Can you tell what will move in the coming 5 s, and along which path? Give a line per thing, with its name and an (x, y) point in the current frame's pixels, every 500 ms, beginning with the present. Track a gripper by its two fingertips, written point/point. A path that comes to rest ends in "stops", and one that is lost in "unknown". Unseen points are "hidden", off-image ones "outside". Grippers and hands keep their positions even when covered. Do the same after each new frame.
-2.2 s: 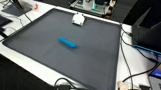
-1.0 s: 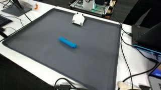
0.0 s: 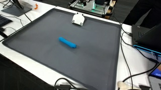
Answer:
white dough scraper: (78, 20) (78, 20) (78, 20) (78, 20) (78, 20) (78, 20) (78, 20) (78, 19) (77, 19) (78, 13) (79, 8)
gripper: (82, 3)/(85, 6) (82, 3)/(85, 6) (81, 8)/(80, 12) (82, 12)/(79, 17) (81, 15)/(78, 19) (80, 16)/(77, 20) (80, 18)/(78, 21) (79, 20)/(78, 20) (78, 20)/(78, 20) (78, 17)/(78, 17) (79, 10)/(79, 10)

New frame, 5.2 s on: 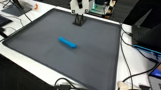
white dough scraper: (80, 6) (79, 10) (79, 13) (78, 18) (74, 28) (72, 37) (71, 40) (71, 42) (71, 43) stops
gripper: (80, 8)/(80, 8) (83, 13)/(83, 13) (83, 12)/(83, 13) (79, 18)/(80, 18) (75, 27)/(75, 27) (73, 35)/(74, 35) (72, 38)/(72, 38) (72, 39)/(73, 39) (73, 40)/(73, 41) stops

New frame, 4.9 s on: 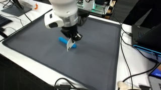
white dough scraper: (71, 44) (72, 45) (72, 46) (72, 46) (72, 46) (72, 46) (73, 43) (73, 42) (73, 41) (72, 41) (71, 40)
gripper: (72, 41)/(73, 42) (73, 42)/(74, 42) (73, 43)/(74, 43) (74, 43)/(74, 43) (74, 43)/(74, 43) (74, 43)/(74, 43) (75, 41)/(75, 41) (75, 39)/(75, 39) (75, 40)/(75, 40) (74, 41)/(75, 41) (72, 37)/(73, 37)

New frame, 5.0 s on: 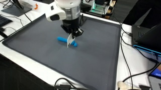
white dough scraper: (71, 40) (66, 34) (66, 36) (67, 38) (68, 39) (68, 40) (68, 41) stops
gripper: (72, 37)/(73, 37) (67, 32)/(68, 32) (68, 34)/(68, 34) (69, 35)/(69, 35) (69, 36)/(70, 36) (69, 37)/(70, 37) (69, 38)/(70, 38) stops

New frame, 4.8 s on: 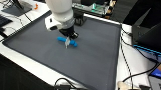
white dough scraper: (68, 42) (69, 39) (71, 38) (69, 36) (66, 34) (64, 34) (65, 35) (65, 36) (66, 37) stops
gripper: (70, 39)/(70, 39) (71, 37)/(71, 37) (72, 35)/(72, 35) (71, 33)/(71, 34) (67, 32)/(67, 32) (65, 32)/(66, 32) (66, 33)/(66, 33) (66, 33)/(66, 33) (66, 34)/(67, 34) stops

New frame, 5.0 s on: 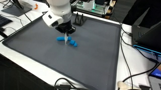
white dough scraper: (66, 38) (66, 38) (66, 38) (66, 36) (66, 34) (65, 31) (63, 29) (63, 30) (63, 32) (64, 35) (64, 36)
gripper: (67, 35)/(67, 35) (67, 35)/(68, 35) (67, 35)/(68, 35) (67, 33)/(67, 33) (67, 31)/(67, 31) (65, 29)/(65, 29) (62, 27)/(63, 27) (61, 29)/(62, 29) (63, 32)/(63, 31) (62, 32)/(62, 32) (62, 34)/(63, 34)

